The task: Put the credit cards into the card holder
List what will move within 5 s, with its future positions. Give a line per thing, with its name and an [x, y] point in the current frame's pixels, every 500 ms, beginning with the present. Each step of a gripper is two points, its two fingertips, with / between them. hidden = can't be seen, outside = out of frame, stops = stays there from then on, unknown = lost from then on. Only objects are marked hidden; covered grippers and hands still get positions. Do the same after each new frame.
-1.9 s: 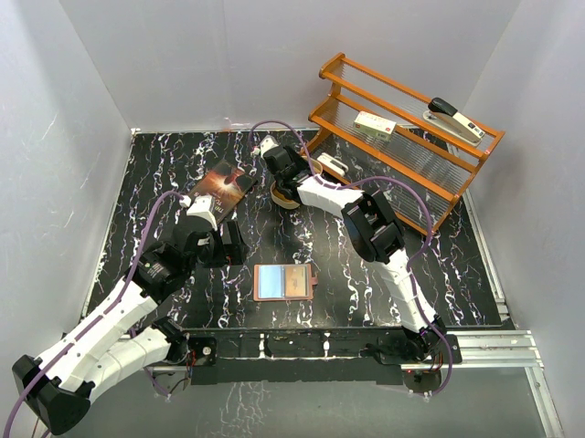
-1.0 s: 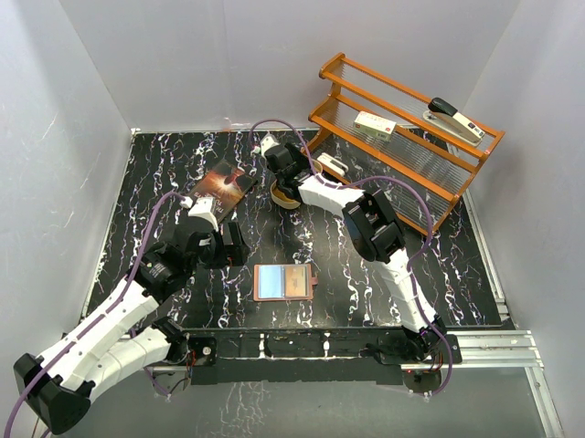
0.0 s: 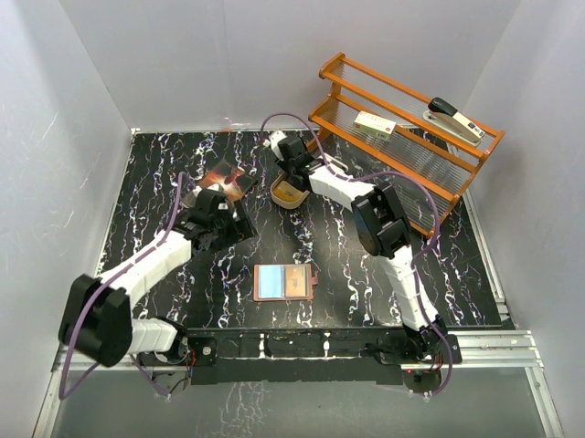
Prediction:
tan oval tray of cards: [296, 185] [297, 184] [298, 183] [299, 180] [300, 180] [300, 181] [298, 187] [293, 201] [291, 215] [294, 217] [295, 217]
robot's left gripper: [232, 243]/[256, 233] [261, 207]/[275, 199] [265, 204]/[278, 196] [267, 205]/[279, 195] [273, 194]/[284, 184] [274, 194]/[282, 186] [275, 193]/[276, 191] [263, 215]/[265, 214] stops
robot's right gripper: [302, 169]/[309, 162] [301, 169]/[308, 162] [302, 166]/[310, 160] [302, 166]/[309, 160] [302, 166]/[310, 160] [302, 167]/[310, 161] [302, 170]/[310, 164] [299, 192]/[307, 187] [302, 205]/[313, 198] [304, 207]/[317, 198] [308, 202]/[322, 194]

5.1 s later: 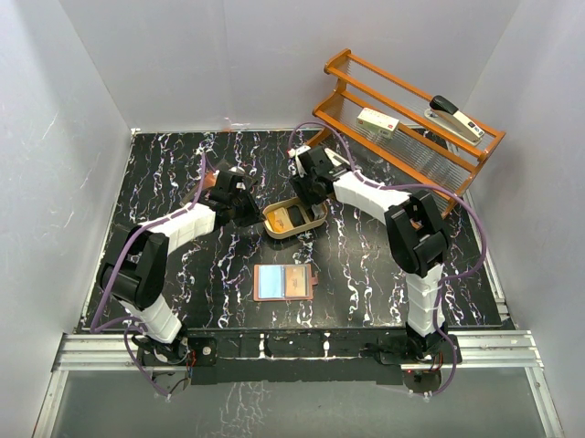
tan oval tray of cards: [295, 217] [300, 217] [306, 214] stops
robot's left gripper: [260, 219]/[262, 218] [260, 221]/[261, 220] [257, 223]/[259, 222] [261, 220]/[271, 214] [271, 221]/[281, 214] [272, 222]/[281, 216] stops
robot's right gripper: [308, 203]/[323, 194] [309, 203]/[324, 195] [319, 202]/[335, 192] [319, 201]/[337, 190] [319, 196]/[337, 186] [326, 195]/[335, 190] [332, 195]/[338, 192] [332, 203]/[337, 200] [335, 203]/[339, 201] [335, 202]/[337, 201] [334, 196]/[336, 195]

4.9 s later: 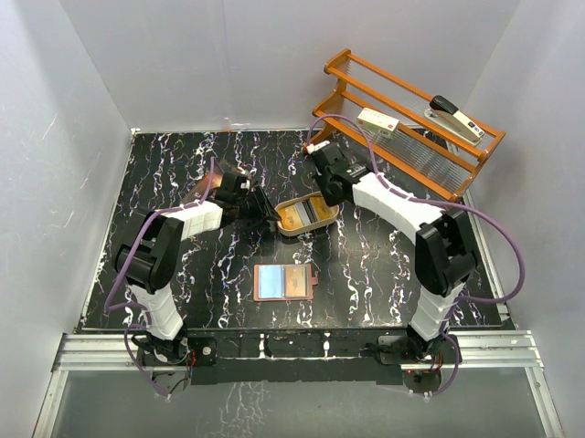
orange credit card: [321, 207] [321, 206] [318, 199] [310, 206] [305, 243] [300, 260] [294, 277] [291, 283] stops
robot's left gripper: [269, 224]/[279, 218] [266, 223]/[277, 216] [265, 222]/[277, 215] [262, 218]/[275, 212] [250, 254]/[262, 249] [249, 278]/[257, 274] [252, 284]/[257, 282] [254, 286]/[257, 285] stops
robot's right gripper: [334, 199]/[336, 198] [329, 195]/[331, 194] [323, 200]/[325, 200] [316, 211]/[318, 211] [313, 246]/[315, 246] [301, 274]/[303, 275] [299, 285]/[300, 285] stops

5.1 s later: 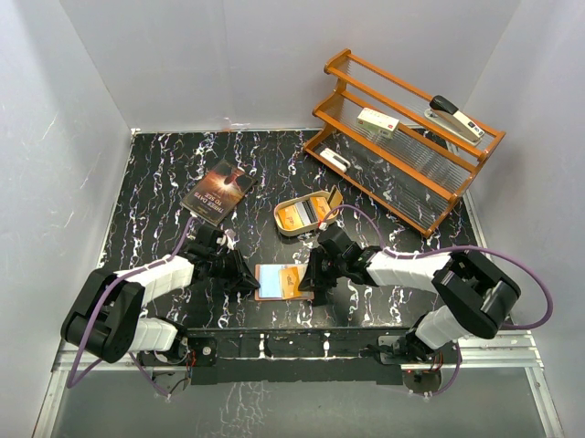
orange credit card: [292, 282] [289, 281] [287, 280] [286, 279] [287, 279] [283, 280] [278, 281] [276, 281] stops
robot's left gripper: [257, 287]/[259, 285] [258, 288]/[261, 286] [261, 289]/[264, 287] [263, 290]/[265, 288] [255, 288]/[262, 284] [258, 289]/[261, 287] [260, 288]/[262, 287] [260, 288]/[262, 287] [260, 289]/[262, 287] [256, 289]/[263, 284] [241, 261]/[266, 252]
robot's right gripper: [300, 287]/[301, 287] [299, 285]/[301, 285] [297, 283]/[299, 283] [291, 281]/[298, 282] [293, 278]/[302, 279] [285, 280]/[294, 281] [277, 281]/[286, 282] [274, 281]/[282, 281] [275, 277]/[285, 277] [271, 276]/[279, 275] [289, 207]/[302, 203]

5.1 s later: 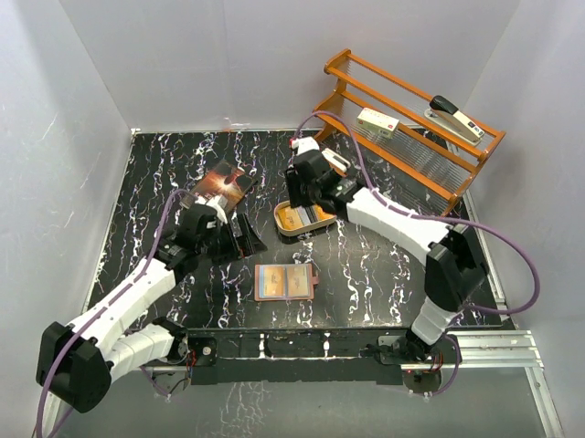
orange credit card with black stripe: hidden [335, 198] [334, 199] [333, 199] [325, 201] [304, 240] [294, 252] [289, 254] [287, 255] [283, 252] [279, 262]
robot's left gripper: [240, 256]/[266, 247] [224, 243]/[254, 239] [220, 246]/[250, 245] [230, 251]/[258, 252] [244, 250]/[266, 252] [263, 245]/[275, 247] [280, 243]/[284, 244] [283, 243]/[285, 243] [283, 245]/[283, 245] [276, 242]/[277, 242] [269, 255]/[269, 255]
robot's right gripper: [292, 197]/[305, 194] [331, 188]/[341, 186] [334, 189]/[337, 188] [332, 188]/[334, 188] [323, 188]/[324, 187] [300, 225]/[301, 225] [291, 236]/[291, 235] [285, 236]/[285, 235] [282, 233]/[283, 230] [295, 232]/[304, 231] [310, 255]/[323, 256]

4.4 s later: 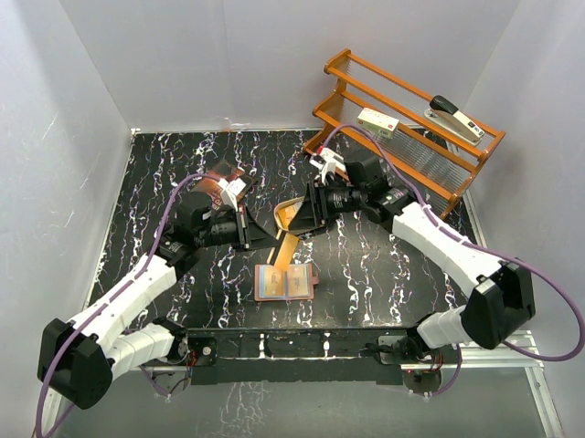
orange credit card with black stripe: [283, 250] [280, 260] [277, 271] [276, 276] [278, 277] [280, 280] [281, 280] [281, 277] [282, 280] [280, 275] [277, 278]
robot's left gripper: [278, 242]/[279, 242] [269, 250]/[270, 249] [270, 264]/[271, 264] [271, 269]/[272, 269] stops
robot's right gripper: [289, 226]/[296, 224] [311, 253]/[323, 254] [306, 270]/[319, 269] [317, 273]/[323, 273] [321, 277]/[325, 277] [322, 278]/[325, 278] [320, 277]/[323, 277] [320, 277]/[323, 277] [320, 277]/[323, 277] [317, 275]/[321, 275] [314, 271]/[318, 270]

